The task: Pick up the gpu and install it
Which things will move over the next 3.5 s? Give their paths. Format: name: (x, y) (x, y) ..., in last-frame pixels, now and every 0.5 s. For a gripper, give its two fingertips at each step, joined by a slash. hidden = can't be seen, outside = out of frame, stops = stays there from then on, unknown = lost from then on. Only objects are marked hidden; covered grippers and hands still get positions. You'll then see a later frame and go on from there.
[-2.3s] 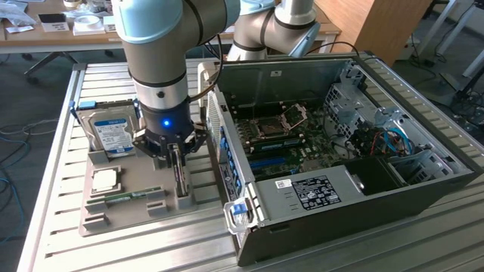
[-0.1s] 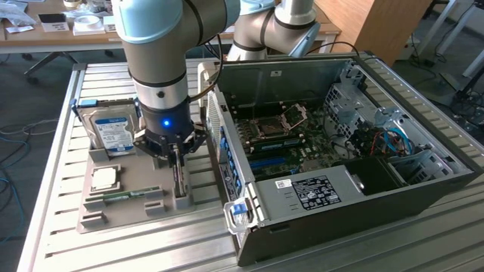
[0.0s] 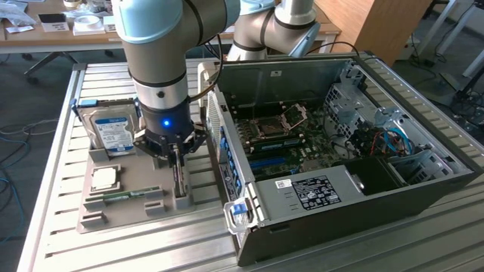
graphics card: (178, 166) (178, 166) (178, 166) (178, 166) (178, 165) (177, 162) (176, 157) (175, 151)
gripper: (181, 163)/(173, 164) (181, 163)/(173, 164) (181, 163)/(173, 164) (181, 163)/(173, 164) (181, 162)/(173, 163) (181, 159)/(172, 160) (180, 153)/(171, 155) (179, 147)/(170, 148)

